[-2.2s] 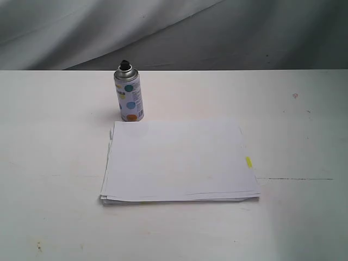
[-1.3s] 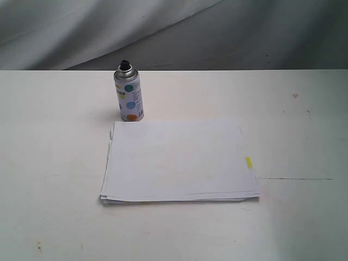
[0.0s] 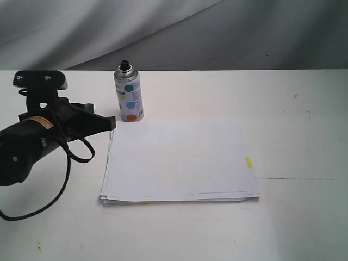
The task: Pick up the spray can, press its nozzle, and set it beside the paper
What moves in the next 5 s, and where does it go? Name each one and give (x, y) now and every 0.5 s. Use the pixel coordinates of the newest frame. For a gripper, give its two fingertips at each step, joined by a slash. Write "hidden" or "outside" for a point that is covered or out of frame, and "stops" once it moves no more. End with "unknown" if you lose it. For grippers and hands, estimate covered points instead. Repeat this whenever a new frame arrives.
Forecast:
spray can with coloured dots: (129, 94) (129, 94) (129, 94) (129, 94) (129, 94) (129, 94) (129, 94) (128, 93) (126, 92) (125, 91) (113, 56)
left gripper: (82, 105)/(92, 106) (83, 112)/(107, 115) (84, 118)/(119, 122) (91, 113)/(129, 115) (104, 103)/(142, 105) (111, 97)/(148, 100) (113, 96)/(151, 98) (114, 94)/(145, 95) (114, 90)/(139, 90) (113, 85)/(139, 87) (100, 46)/(128, 49)

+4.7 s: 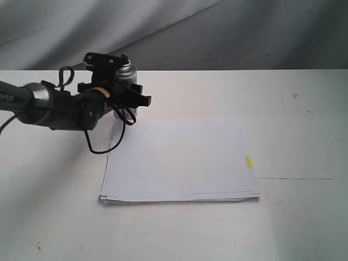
spray can with coloured dots: (125, 90) (105, 34) (89, 37) (83, 60) hidden (116, 119) (115, 131) (112, 129) stops
left gripper: (114, 84)/(140, 87) (90, 21)/(120, 24) (71, 28)/(108, 34) (68, 55)/(107, 68) (91, 71)/(124, 102) (113, 101)/(129, 129) (116, 114)/(127, 140) (115, 111)/(125, 138) stops

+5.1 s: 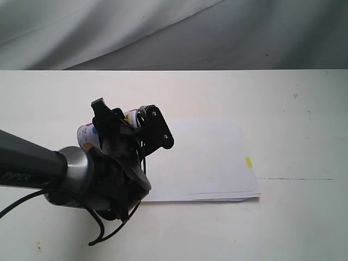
right gripper: outside (228, 44)/(229, 49) (191, 89)/(192, 94) (200, 104)/(201, 109) (191, 107)/(193, 112) (175, 112)/(176, 118) (167, 115)/(168, 120) (161, 116)/(162, 122) (161, 115)/(162, 120) (160, 114)/(162, 119) (156, 116)/(157, 121)

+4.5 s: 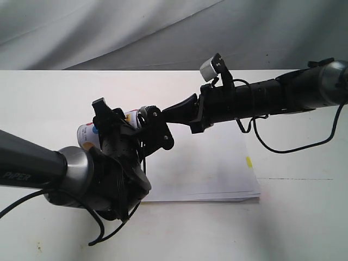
spray can with coloured dots: (112, 128) (109, 130) (106, 131) (104, 131) (105, 131) (110, 129) (93, 90) (76, 51) (55, 46) (73, 91) (59, 92)
left gripper: (116, 110)/(125, 138) (113, 112)/(122, 139) (109, 114)/(119, 141) (109, 114)/(118, 141) (109, 113)/(118, 141) (115, 111)/(124, 139) (90, 75)/(111, 91) (65, 38)/(99, 44) (35, 31)/(66, 28) (58, 78)/(87, 76) (45, 79)/(73, 75)
right gripper: (160, 114)/(162, 119) (156, 116)/(157, 121) (152, 118)/(153, 123) (151, 117)/(152, 123) (151, 117)/(152, 123) (170, 112)/(172, 117) (173, 110)/(174, 116) stops

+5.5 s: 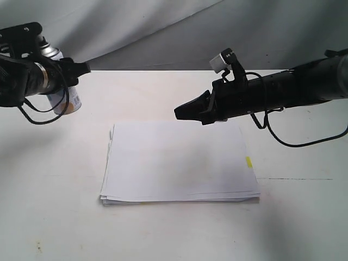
spray can with coloured dots: (59, 80) (74, 88) (83, 95) (81, 99) (79, 101) (78, 108) (77, 114) (75, 115) stops
left gripper: (42, 66)/(71, 61) (58, 78)/(86, 75) (67, 87)/(95, 86) (66, 92)/(93, 91) (65, 95)/(92, 95) (64, 102)/(91, 101) (63, 107)/(90, 106) (61, 107)/(89, 105) outside outside outside
right gripper: (175, 111)/(176, 116) (175, 111)/(176, 116) (175, 111)/(176, 116) (175, 111)/(176, 116) (175, 111)/(176, 116) (175, 111)/(176, 116) (175, 111)/(176, 116) (175, 111)/(176, 116) (175, 111)/(176, 116) (173, 105)/(175, 111) (171, 68)/(173, 74)

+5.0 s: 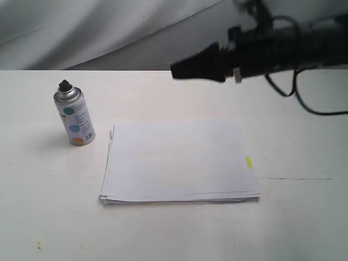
right gripper: (171, 68)/(173, 74) outside outside (343, 140)/(335, 153) (339, 150)/(331, 161) (335, 162)/(327, 172) (331, 174)/(324, 183) (327, 187)/(320, 195) (327, 187)/(320, 195) outside outside

